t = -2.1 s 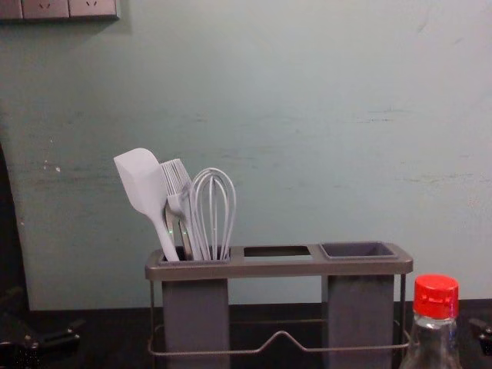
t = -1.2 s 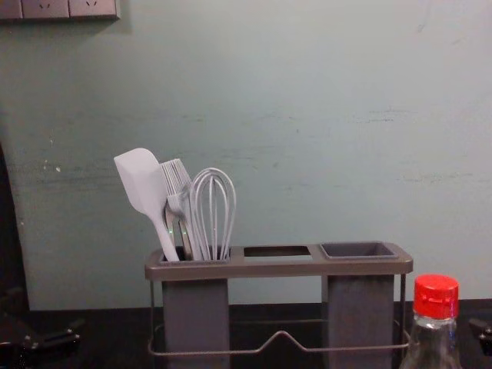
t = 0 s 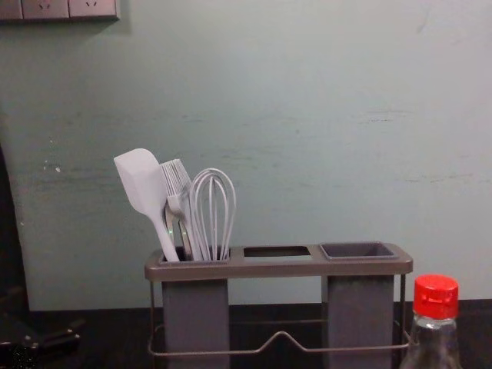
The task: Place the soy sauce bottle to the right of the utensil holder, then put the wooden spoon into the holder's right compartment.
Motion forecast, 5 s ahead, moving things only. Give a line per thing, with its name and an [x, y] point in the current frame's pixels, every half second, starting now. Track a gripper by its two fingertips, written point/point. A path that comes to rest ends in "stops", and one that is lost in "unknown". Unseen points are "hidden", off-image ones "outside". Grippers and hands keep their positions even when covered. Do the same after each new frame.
soy sauce bottle with red cap: [433, 338] [433, 338] [433, 338] [433, 338] [433, 338] [433, 338] [436, 336] [448, 329] [480, 317] [490, 313] [485, 311]
right gripper: outside outside outside outside [387, 343]/[458, 309] [383, 339]/[442, 311] [384, 329]/[426, 310] [402, 311]/[433, 298] [443, 287]/[469, 275] [476, 273]/[490, 263] [463, 272]/[480, 262]

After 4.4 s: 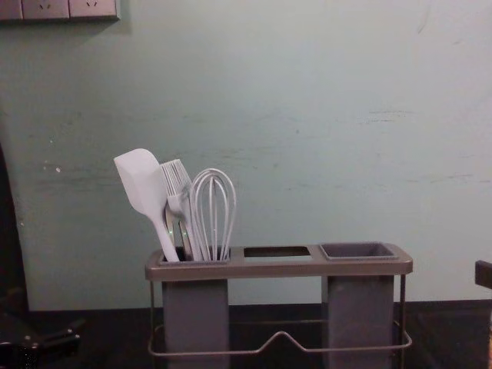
soy sauce bottle with red cap: [490, 314] [486, 312] [480, 310] [474, 308] [459, 308] [451, 308] [445, 309] stops
right gripper: [479, 273]/[490, 263] [466, 272]/[482, 262] [453, 271]/[471, 262] [440, 270]/[461, 261] [423, 271]/[444, 262] [414, 272]/[435, 264] [412, 273]/[437, 263] [431, 259]/[467, 245] [446, 248]/[490, 231] outside outside

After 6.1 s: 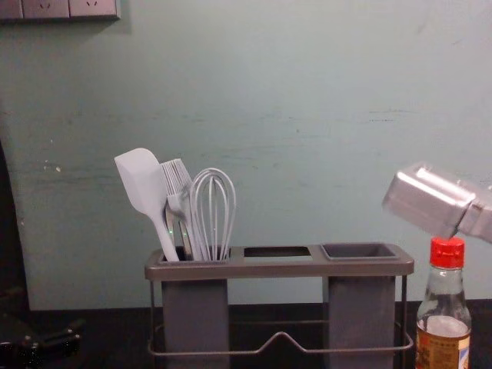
wooden spoon: hidden hidden hidden hidden hidden hidden hidden hidden [304, 365] [400, 329] [401, 256]
right gripper: outside outside outside outside outside outside outside outside outside [413, 351]/[427, 341] [402, 266]/[415, 258]

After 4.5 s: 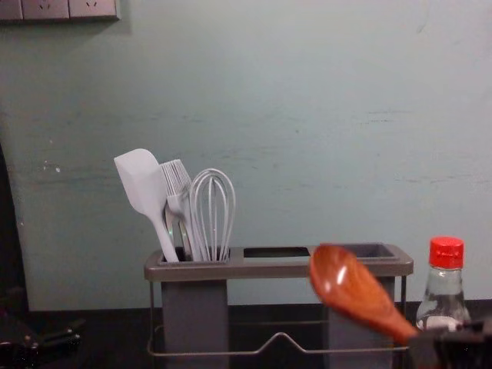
wooden spoon: [400, 329] [401, 256] [400, 191] [383, 156] [366, 130] [344, 131] [326, 138] [318, 147] [325, 169] [335, 191] [337, 254]
right gripper: [413, 351]/[427, 341] [402, 266]/[415, 258] [390, 191]/[403, 185] [375, 156]/[388, 152] [359, 131]/[372, 127] [337, 131]/[349, 128] [320, 138]/[332, 136] [312, 146]/[324, 144] [317, 168]/[329, 166] [326, 191]/[338, 188] [322, 200]/[354, 198]

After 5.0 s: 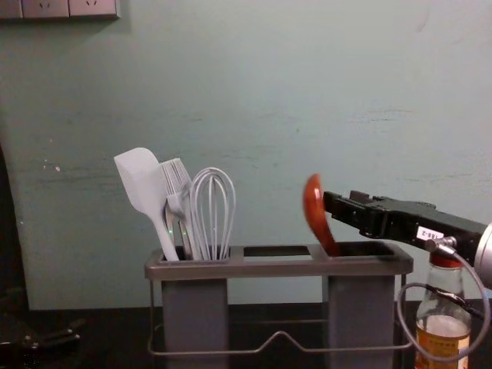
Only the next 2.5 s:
right gripper: [322, 200]/[354, 198] [345, 199]/[394, 196] [400, 213]/[451, 203] [461, 240]/[490, 229] outside [454, 286]/[490, 269]

